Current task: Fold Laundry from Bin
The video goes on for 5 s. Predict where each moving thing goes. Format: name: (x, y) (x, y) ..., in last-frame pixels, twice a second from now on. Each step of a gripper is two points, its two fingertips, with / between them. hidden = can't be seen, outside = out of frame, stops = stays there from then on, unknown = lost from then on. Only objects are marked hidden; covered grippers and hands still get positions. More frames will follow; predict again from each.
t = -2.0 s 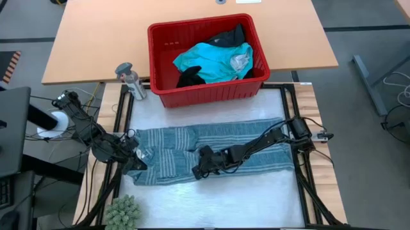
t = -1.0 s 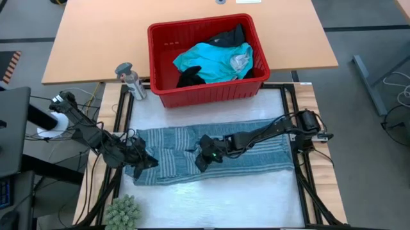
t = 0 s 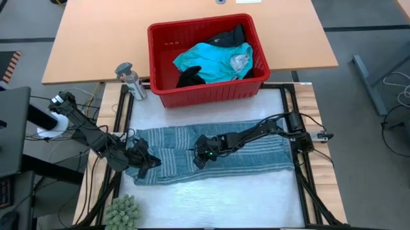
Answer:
blue striped shirt: (210, 153) (210, 153) (211, 153) (211, 153) (211, 153) (199, 157) stops
left gripper: (161, 164)/(161, 160) (167, 166)/(165, 162) (171, 170)/(170, 165) (170, 171)/(168, 166) (167, 171)/(167, 166) (149, 171)/(149, 168) (144, 172)/(144, 169) (151, 173)/(151, 171) (172, 166)/(171, 163) (208, 157)/(207, 155) (234, 160)/(234, 157)
right gripper: (194, 157)/(194, 154) (194, 157)/(194, 154) (195, 158)/(195, 155) (205, 152)/(205, 148) (240, 158)/(240, 154) (239, 169)/(238, 164) (248, 169)/(247, 163) (259, 165)/(257, 157) (262, 163)/(260, 156) (264, 164)/(263, 156) (266, 165)/(264, 157)

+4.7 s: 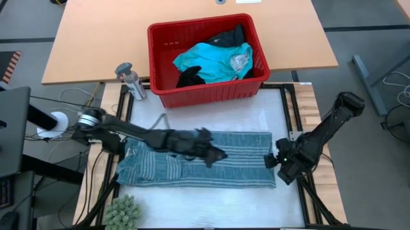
left gripper: (227, 157)/(227, 155) (239, 161)/(238, 159) (245, 164)/(244, 162) (244, 163)/(244, 161) (244, 162)/(243, 160) (244, 163)/(243, 161) (241, 164)/(240, 162) (235, 164)/(234, 162) (230, 162)/(229, 160) stops
right gripper: (266, 165)/(265, 157) (265, 165)/(264, 156) (264, 164)/(262, 156) (263, 163)/(261, 157) (262, 161)/(261, 157) (263, 160)/(262, 157) (263, 159)/(262, 157) (261, 158)/(261, 156) (260, 156)/(260, 154) stops

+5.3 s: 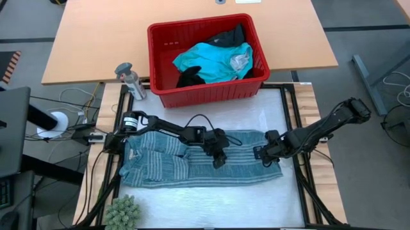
blue striped shirt: (202, 159) (203, 159) (202, 157) (201, 157) (195, 157) (188, 157) stops
left gripper: (226, 158)/(225, 157) (235, 158)/(234, 156) (240, 147)/(240, 144) (231, 127)/(231, 124) (201, 123)/(201, 120) (170, 127)/(169, 124) (167, 129)/(167, 127) (165, 131)/(164, 129) (163, 131)/(163, 129) stops
right gripper: (259, 155)/(259, 153) (258, 153)/(257, 151) (257, 152)/(256, 150) (253, 150)/(253, 148) (235, 150)/(234, 148) (212, 153)/(211, 151) (204, 154)/(204, 152) (196, 156)/(196, 153) (200, 157)/(200, 154) (206, 158)/(205, 154) (212, 159)/(211, 154)

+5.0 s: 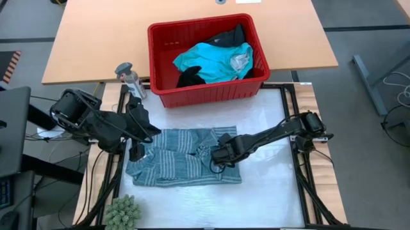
left gripper: (161, 132)/(161, 130) (161, 134)/(160, 133) (161, 135)/(160, 133) (160, 135)/(160, 133) (160, 133)/(160, 131) (159, 134)/(158, 132) (158, 136)/(157, 134) (166, 141)/(166, 139) (186, 150)/(185, 148) (198, 148)/(198, 146) (200, 142)/(200, 141)
right gripper: (212, 159)/(211, 154) (207, 164)/(207, 159) (204, 165)/(204, 160) (209, 155)/(209, 150) (198, 144)/(198, 140) (193, 152)/(193, 148) (190, 169)/(190, 166) (190, 166)/(190, 163) (199, 168)/(199, 165) (201, 174)/(201, 172) (195, 178)/(196, 176)

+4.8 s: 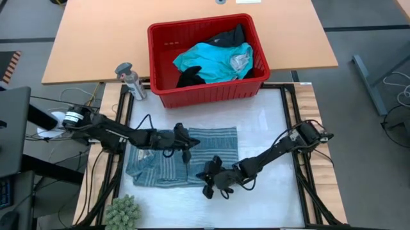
left gripper: (200, 142)/(200, 141) (201, 142)/(200, 141) (200, 139)/(199, 137) (199, 137)/(199, 135) (200, 134)/(199, 132) (195, 125)/(194, 123) (188, 130)/(188, 128) (193, 153)/(193, 151) (202, 173)/(202, 171) (203, 179)/(202, 177) (200, 179)/(199, 177)
right gripper: (195, 176)/(196, 174) (195, 181)/(195, 179) (194, 181)/(194, 179) (194, 181)/(194, 179) (194, 181)/(194, 179) (196, 182)/(196, 180) (201, 174)/(201, 172) (214, 175)/(214, 173) (224, 176)/(225, 174) stops

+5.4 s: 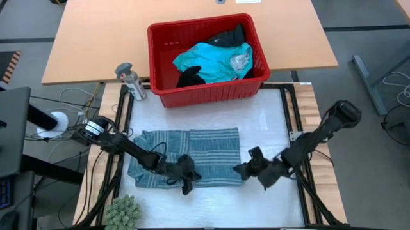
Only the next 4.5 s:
blue striped shirt: (186, 158) (186, 158) (186, 158) (187, 158) (189, 159) (195, 161) (210, 159) (217, 158) (221, 157) (221, 154)
left gripper: (202, 178)/(201, 176) (204, 162)/(203, 159) (200, 158)/(199, 152) (200, 162)/(199, 158) (201, 166)/(200, 163) (203, 168)/(203, 163) (197, 164)/(197, 160) (195, 165)/(195, 161) (196, 166)/(196, 163) (200, 161)/(200, 157)
right gripper: (233, 169)/(233, 167) (238, 158)/(237, 153) (231, 159)/(230, 153) (231, 159)/(230, 155) (231, 160)/(230, 157) (236, 159)/(235, 157) (250, 155)/(250, 153) (255, 153)/(254, 151) (256, 151)/(255, 149) (252, 149)/(252, 147)

